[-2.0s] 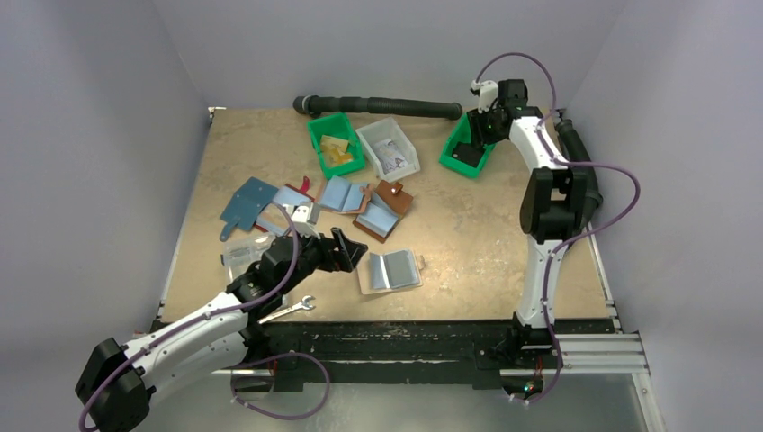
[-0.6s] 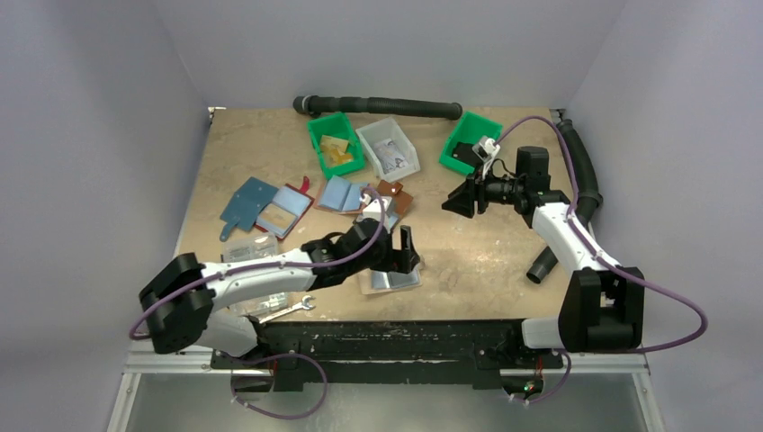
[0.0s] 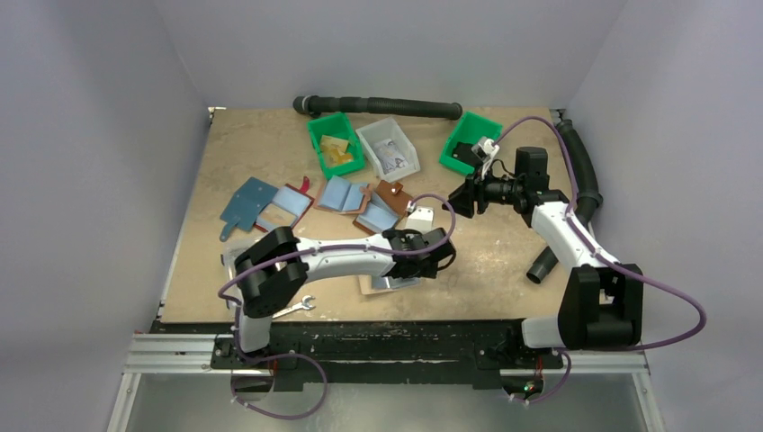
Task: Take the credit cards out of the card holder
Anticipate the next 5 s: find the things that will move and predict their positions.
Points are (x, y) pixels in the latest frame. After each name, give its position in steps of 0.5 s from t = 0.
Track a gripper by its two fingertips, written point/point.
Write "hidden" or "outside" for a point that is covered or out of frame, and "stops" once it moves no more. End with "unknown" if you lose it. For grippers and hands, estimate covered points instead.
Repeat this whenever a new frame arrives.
beige card holder with clear sleeves: (389, 272) (389, 272) (389, 272) (388, 272) (387, 271) (386, 271) (386, 271) (384, 270) (381, 266) (378, 264) (376, 262)
robot's left gripper: (402, 263)/(426, 266) (393, 266)/(415, 270) (392, 265)/(415, 270) (387, 268)/(412, 274) (386, 264)/(414, 271) (384, 265)/(412, 272) (385, 266)/(408, 271) (386, 268)/(401, 272) (376, 265)/(389, 266) (372, 259)/(382, 260) (367, 253)/(375, 254)

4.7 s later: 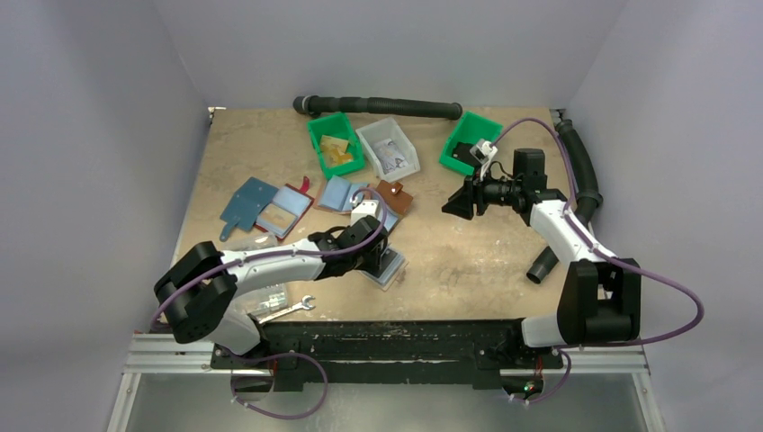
beige card holder with clear sleeves: (377, 263) (375, 261) (375, 260) (378, 261) (381, 262) (387, 262) (389, 260) (387, 257) (385, 254) stops
black credit card: (384, 264) (382, 262) (380, 260) (384, 260) (391, 262) (386, 257) (383, 253) (382, 251) (381, 249) stops
robot's left gripper: (370, 257)/(379, 258) (365, 251)/(373, 252) (360, 248)/(364, 249) (363, 249)/(363, 249) (371, 255)/(371, 255) (378, 256)/(378, 256) (378, 257)/(378, 257) (375, 255)/(375, 255) stops
robot's right gripper: (442, 208)/(448, 200) (442, 208)/(448, 200) (442, 208)/(448, 200) (440, 210)/(446, 202) (419, 226)/(421, 216) (404, 250)/(403, 240) (399, 254)/(399, 247) (394, 253)/(395, 250) (391, 252)/(392, 250) stops

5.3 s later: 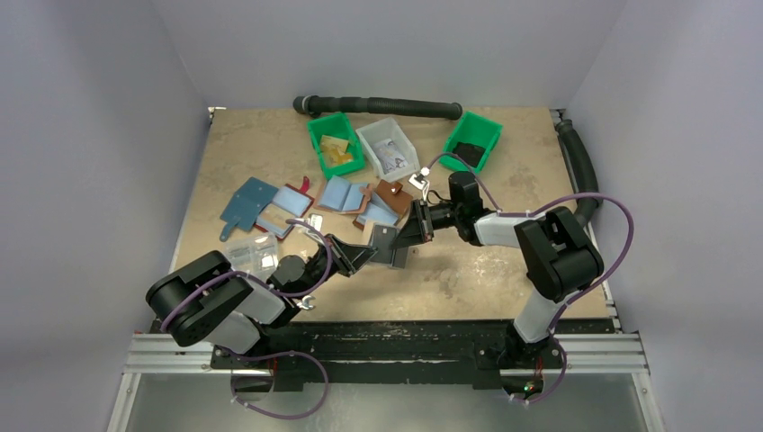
beige card holder with clear sleeves: (386, 247) (386, 250) (386, 251) (385, 252) (383, 254) (382, 254) (378, 255) (378, 256) (377, 268) (376, 267) (370, 264)
black credit card: (383, 243) (382, 247) (382, 249) (383, 251) (380, 253) (380, 254) (384, 255) (389, 254) (390, 248) (399, 234) (420, 213)
robot's left gripper: (378, 249)/(378, 249) (375, 250)/(376, 250) (373, 250)/(376, 250) (374, 251)/(375, 251) (372, 253)/(372, 253) (371, 255)/(371, 255) (366, 258)/(366, 258) (364, 260)/(364, 260) (362, 265)/(362, 265) (361, 262)/(361, 262) (354, 245)/(356, 244)
robot's right gripper: (391, 248)/(390, 247) (390, 250)/(390, 250) (391, 254)/(391, 254) (392, 254)/(392, 254) (390, 255)/(390, 255) (390, 257)/(390, 257) (391, 257)/(391, 257) (393, 255)/(393, 255) (399, 248)/(399, 248) (409, 235)/(409, 235) (429, 216)/(429, 215)

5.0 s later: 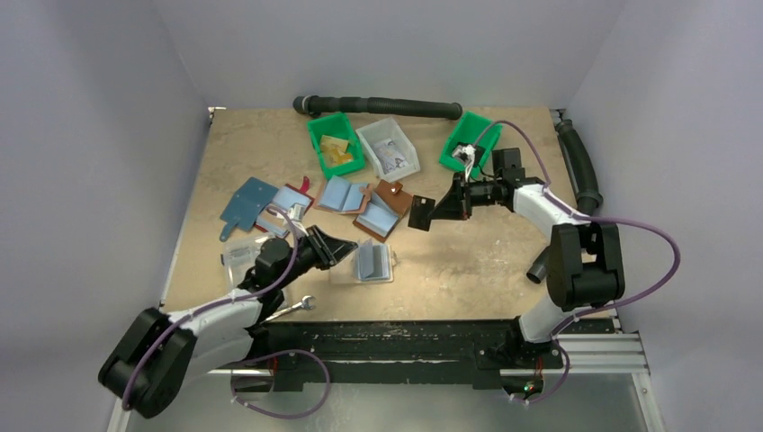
black credit card: (421, 212) (436, 196) (446, 171) (456, 146) (466, 133) (472, 130) (473, 139) (470, 153) stops
robot's left gripper: (354, 244)/(355, 244) (339, 253)/(343, 252) (316, 249)/(339, 243) (312, 252)/(336, 246) (312, 253)/(336, 247) (312, 253)/(336, 247) (312, 253)/(336, 247) (318, 251)/(341, 246) (329, 249)/(350, 247) (345, 249)/(366, 248) (359, 251)/(386, 250)
robot's right gripper: (430, 215)/(430, 215) (443, 199)/(443, 199) (451, 172)/(451, 172) (462, 149)/(462, 149) (472, 137)/(472, 137) (476, 132)/(476, 132) (474, 140)/(476, 140) (482, 136)/(487, 136) (479, 142)/(484, 140) (467, 179)/(471, 177) (463, 185)/(467, 182)

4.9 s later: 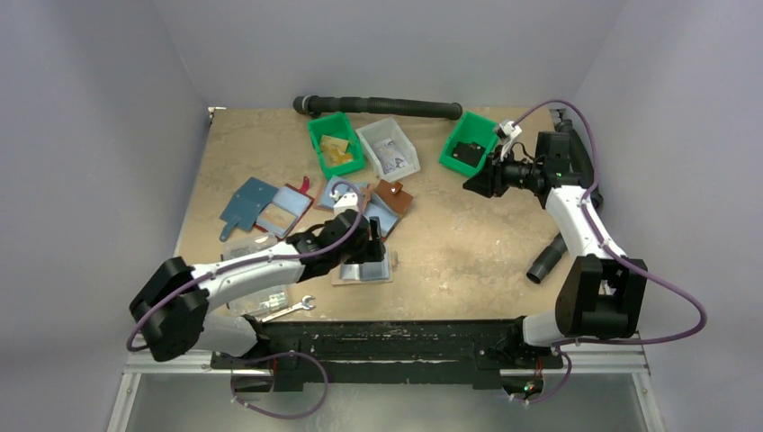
robot's left gripper: (357, 250)/(384, 249) (361, 258)/(384, 259) (363, 259)/(382, 261) (368, 259)/(374, 260) (361, 260)/(362, 260) (359, 262)/(364, 262) (367, 256)/(378, 258) (364, 260)/(376, 263) (368, 259)/(372, 260) (360, 261)/(360, 261) (352, 265)/(352, 265)
robot's right gripper: (463, 185)/(467, 182) (463, 185)/(466, 182) (463, 186)/(466, 182) (462, 186)/(465, 183) (448, 196)/(451, 191) (409, 232)/(410, 227) (409, 235)/(410, 230) (409, 236)/(410, 231) (407, 239)/(408, 234) (394, 255)/(395, 249) (380, 250)/(382, 244)

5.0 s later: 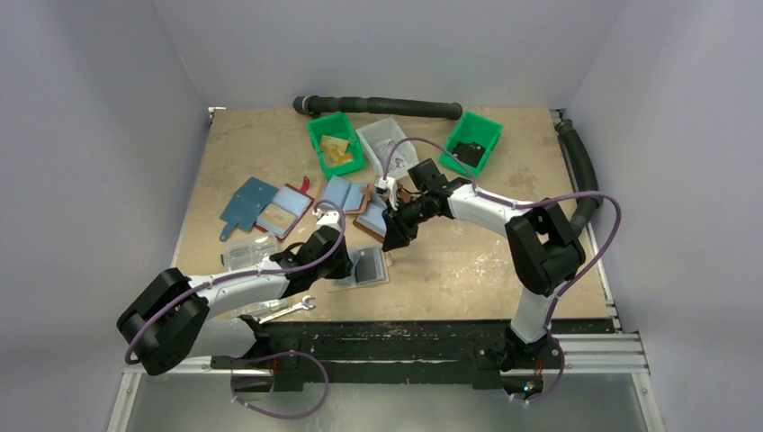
robot's left gripper: (352, 265)/(352, 265) (350, 264)/(350, 264) (339, 266)/(349, 265) (335, 257)/(351, 257) (360, 261)/(367, 262) (362, 258)/(362, 258) (355, 260)/(355, 260) (350, 266)/(354, 266) stops
robot's right gripper: (381, 250)/(383, 245) (363, 264)/(364, 259) (352, 263)/(352, 262) (343, 271)/(343, 269) (345, 276)/(346, 273) (352, 273)/(352, 271) (363, 255)/(363, 252) (370, 260)/(374, 253) stops

